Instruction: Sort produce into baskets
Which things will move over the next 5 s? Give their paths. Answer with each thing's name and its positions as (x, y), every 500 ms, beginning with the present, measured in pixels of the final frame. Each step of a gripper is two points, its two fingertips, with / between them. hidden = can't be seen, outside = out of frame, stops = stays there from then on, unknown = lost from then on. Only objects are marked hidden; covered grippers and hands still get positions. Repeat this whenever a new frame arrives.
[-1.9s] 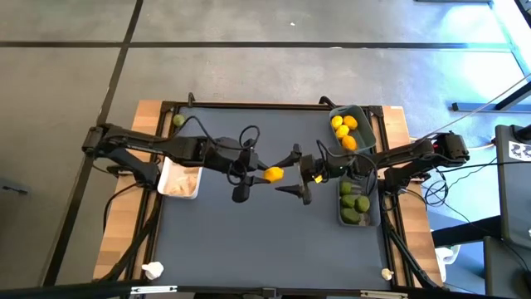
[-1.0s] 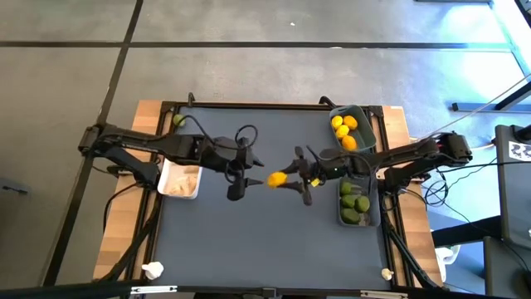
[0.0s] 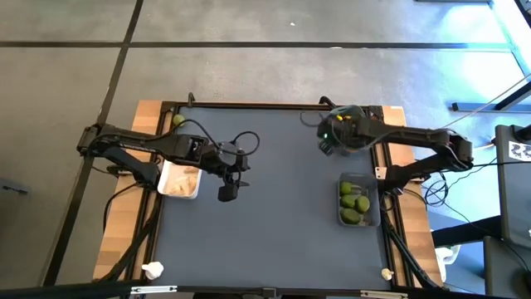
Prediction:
robot's left gripper: (249, 170)/(249, 185) (249, 170)/(249, 185) (249, 170)/(249, 185) (249, 170)/(249, 185) (249, 170)/(249, 185) (237, 189)/(236, 204) (201, 213)/(201, 228) (176, 233)/(174, 249) (159, 245)/(155, 261) (149, 260)/(145, 277) (144, 263)/(141, 273)
robot's right gripper: (331, 133)/(337, 127) (348, 131)/(355, 127) (350, 135)/(357, 132) (344, 137)/(357, 130) (317, 140)/(328, 130) (306, 160)/(315, 146) (304, 165)/(312, 151) (302, 165)/(310, 151) (298, 164)/(306, 149) stops

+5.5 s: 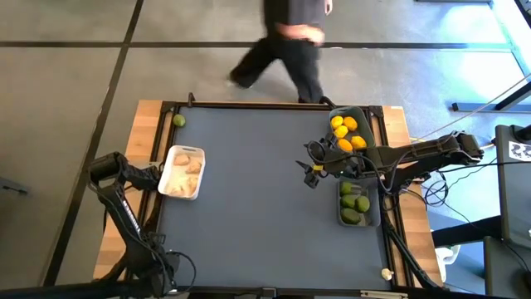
robot's left gripper: (146, 266)/(146, 268) (148, 254)/(148, 255) (163, 227)/(163, 228) (175, 192)/(175, 193) (176, 176)/(176, 177) (172, 176)/(173, 177) (173, 172)/(178, 182) (178, 166)/(184, 179) (191, 139)/(200, 151) (198, 120)/(209, 130) (189, 108)/(198, 118)

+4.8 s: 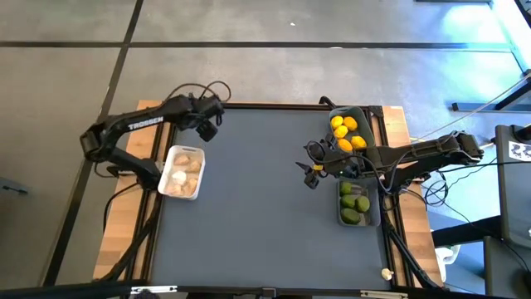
green lime: hidden (178, 120) (178, 120) (178, 120) (179, 121) (180, 120) (181, 116) hidden (235, 133) (253, 151) (266, 163)
robot's left gripper: (191, 112)/(201, 123) (185, 107)/(194, 116) (181, 110)/(191, 118) (176, 111)/(185, 120) (176, 117)/(183, 127) (177, 120)/(181, 128) (183, 112)/(188, 120) (206, 116)/(213, 124) (236, 131)/(239, 140) (256, 153)/(256, 163) (272, 161)/(272, 171)
robot's right gripper: (296, 163)/(304, 148) (296, 162)/(304, 148) (296, 162)/(304, 148) (296, 162)/(304, 148) (293, 165)/(301, 151) (292, 166)/(300, 152) (289, 167)/(296, 153) (289, 167)/(296, 152) (278, 169)/(283, 153) (264, 168)/(268, 148) (265, 177)/(269, 156)

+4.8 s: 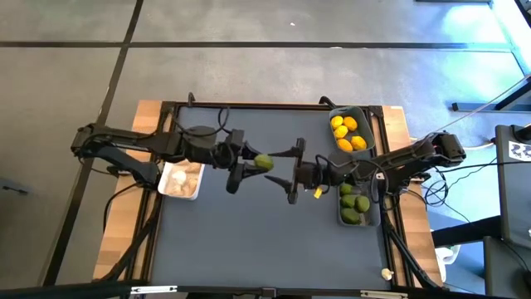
green lime: (264, 162) (270, 164) (272, 164) (303, 178) (339, 185) (351, 189) (353, 191) stops
robot's left gripper: (267, 158)/(267, 169) (274, 162)/(274, 172) (271, 157)/(270, 172) (252, 156)/(251, 172) (249, 157)/(249, 173) (248, 157)/(248, 174) (248, 158)/(248, 174) (245, 159)/(245, 166) (244, 162)/(243, 165) (244, 157)/(243, 170) (243, 157)/(242, 170)
robot's right gripper: (265, 177)/(268, 156) (266, 173)/(269, 158) (268, 172)/(271, 160) (298, 186)/(300, 173) (332, 189)/(338, 180) (351, 195)/(360, 189) (351, 197)/(362, 190) (322, 196)/(328, 184) (338, 236)/(343, 229) (357, 264)/(367, 259) (373, 279)/(381, 270)

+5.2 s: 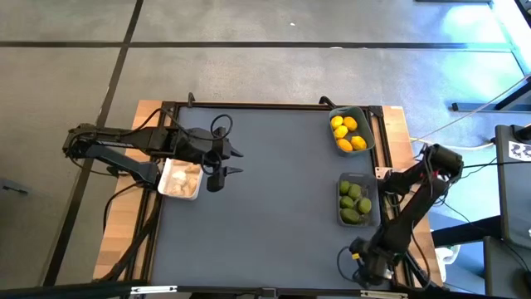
robot's right gripper: (374, 279)/(381, 271) (381, 281)/(386, 274) (386, 281)/(389, 274) (389, 280)/(392, 273) (389, 284)/(392, 276) (390, 279)/(390, 279) (378, 277)/(379, 276) (374, 282)/(383, 272) (382, 290)/(390, 275) (388, 285)/(393, 274) (387, 283)/(389, 279)

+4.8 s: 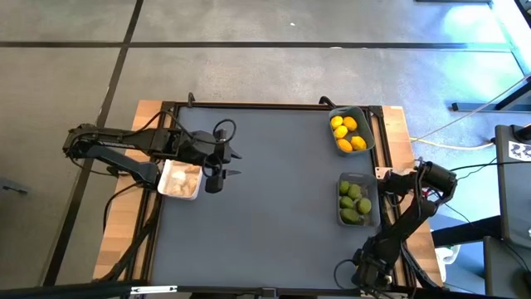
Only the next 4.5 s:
small beige garlic bulb: (387, 277) hidden hidden (272, 205) (263, 206) (254, 207) (250, 204) (246, 201) (242, 200) (237, 199)
robot's left gripper: (241, 159)/(240, 173) (241, 159)/(240, 173) (234, 165)/(232, 178) (236, 181)/(231, 195) (250, 194)/(240, 211) (255, 200)/(244, 213) (258, 197)/(248, 210) (256, 201)/(249, 211) (254, 203)/(250, 209) (248, 198)/(245, 204)
robot's right gripper: (389, 284)/(392, 278) (370, 286)/(373, 282) (315, 255)/(317, 251) (276, 211)/(277, 206) (259, 208)/(260, 202) (248, 209)/(249, 203) (244, 206)/(244, 201) (242, 206)/(242, 200) (242, 206)/(242, 199) (257, 214)/(256, 201)

